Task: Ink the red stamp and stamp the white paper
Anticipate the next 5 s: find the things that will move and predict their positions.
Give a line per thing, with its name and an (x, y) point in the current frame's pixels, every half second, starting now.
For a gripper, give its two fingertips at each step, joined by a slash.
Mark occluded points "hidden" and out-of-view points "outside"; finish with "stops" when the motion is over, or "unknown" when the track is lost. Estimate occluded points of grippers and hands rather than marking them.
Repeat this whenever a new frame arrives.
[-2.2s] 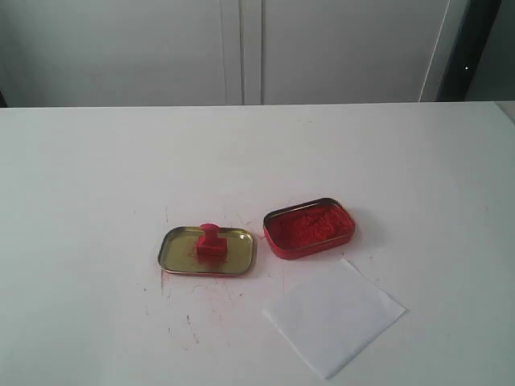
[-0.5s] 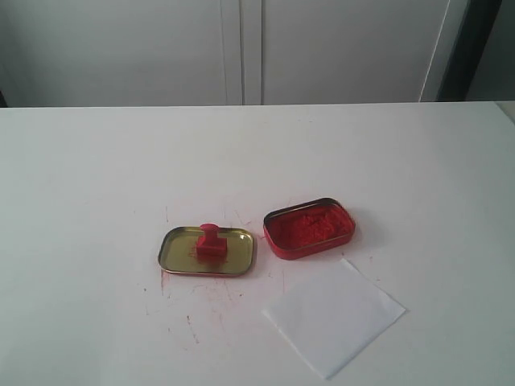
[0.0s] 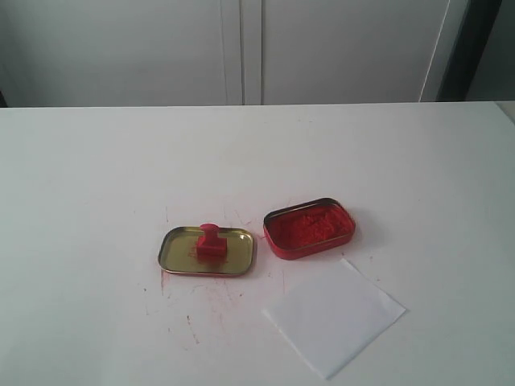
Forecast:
robot's right gripper: outside outside (460, 181)/(460, 181) (367, 175)/(367, 175) (287, 183)/(287, 182) (219, 199)/(219, 199) (206, 218)/(206, 218) (208, 237)/(212, 218) (207, 243)/(211, 224) (207, 249)/(211, 231) (206, 242)/(208, 234)

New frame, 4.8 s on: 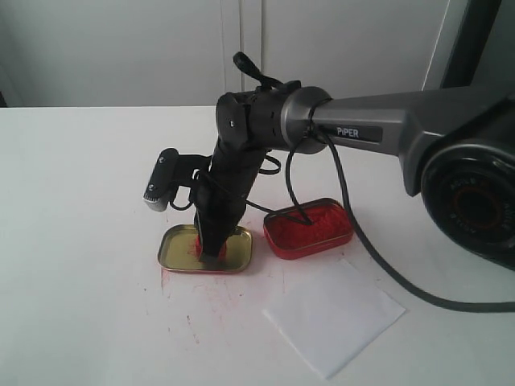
red stamp: (210, 242) (215, 218) (257, 205) (306, 207) (321, 209) (327, 210) (331, 211) (332, 216) stops
robot's right gripper: (207, 244)/(209, 236) (203, 218)/(206, 210) (254, 204)/(260, 199) (307, 206)/(315, 203) (318, 208)/(326, 205) (321, 212)/(329, 210) (325, 211)/(334, 210) (327, 216)/(336, 215) (327, 221)/(336, 219) (329, 226)/(337, 225) (329, 217)/(338, 216)

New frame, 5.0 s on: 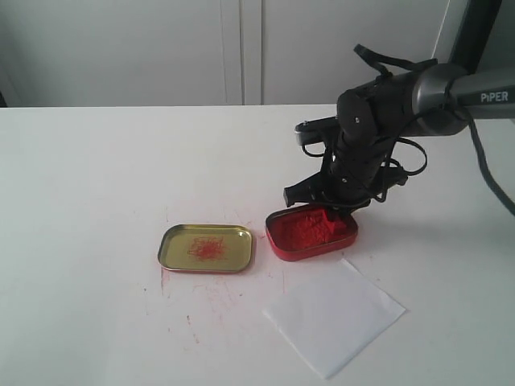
red stamp: (335, 219) (335, 203) (332, 204) (333, 199) (333, 191) (333, 194) (331, 202) (333, 204) (338, 192) (354, 234) (348, 279)
red ink tin: (311, 231) (310, 221) (307, 222) (307, 218) (308, 213) (308, 215) (306, 220) (306, 225) stops
robot's right gripper: (329, 217)/(338, 216) (328, 201)/(337, 200) (326, 202)/(335, 201) (326, 193)/(335, 192) (326, 189)/(335, 188) (326, 194)/(335, 193) (325, 195)/(334, 194) (324, 202)/(332, 201) (331, 189)/(340, 188) (358, 232)/(368, 230) (333, 274)/(343, 271)

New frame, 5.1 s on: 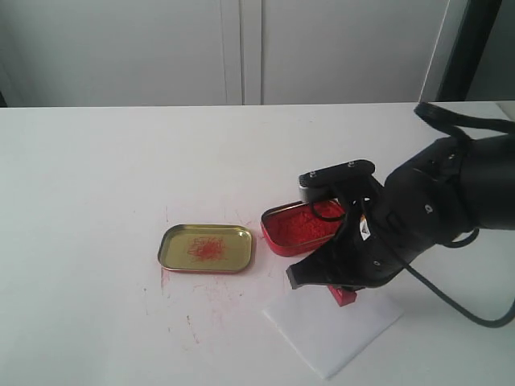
red stamp: (344, 288) (343, 297) (337, 294) (332, 291) (331, 290) (330, 289) (333, 292) (342, 301) (337, 284) stops
white paper: (334, 317) (334, 317) (328, 311) (324, 307) (323, 306) (322, 305) (325, 308) (334, 318) (327, 302) (328, 303) (325, 308)
robot's right gripper: (334, 282)/(344, 279) (333, 293)/(342, 290) (329, 296)/(338, 293) (324, 298)/(333, 295) (325, 300)/(334, 297) (324, 301)/(334, 298) (322, 294)/(331, 291) (331, 295)/(340, 292) (326, 278)/(336, 275) stops

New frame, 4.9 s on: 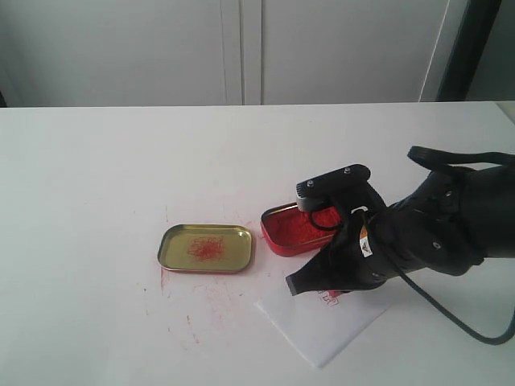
red stamp: (339, 281) (340, 283) (344, 269) (326, 257) (286, 254) (258, 272) (231, 289) (210, 302) (217, 299) (221, 296) (223, 297)
robot's right gripper: (327, 275)/(336, 272) (328, 278)/(338, 275) (332, 267)/(342, 266) (314, 255)/(323, 255) (274, 249)/(282, 251) (232, 267)/(240, 270) (201, 293)/(209, 296) (195, 298)/(203, 301) (203, 290)/(211, 294) (207, 289)/(218, 294) (208, 288)/(233, 299)

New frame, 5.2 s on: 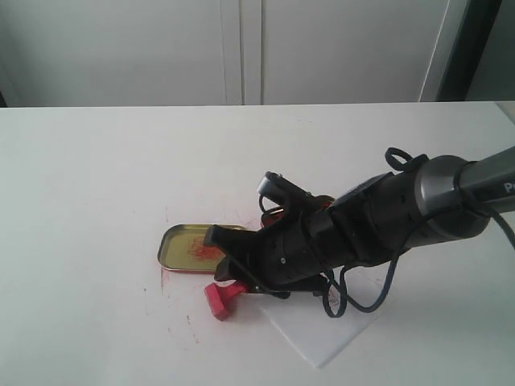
robot's right gripper: (213, 275)/(240, 287) (228, 266)/(255, 277) (232, 252)/(240, 253) (250, 251)/(250, 251) (342, 253)/(343, 253) (458, 254)/(459, 254) (477, 222)/(477, 222) (500, 205)/(500, 205) outside outside outside

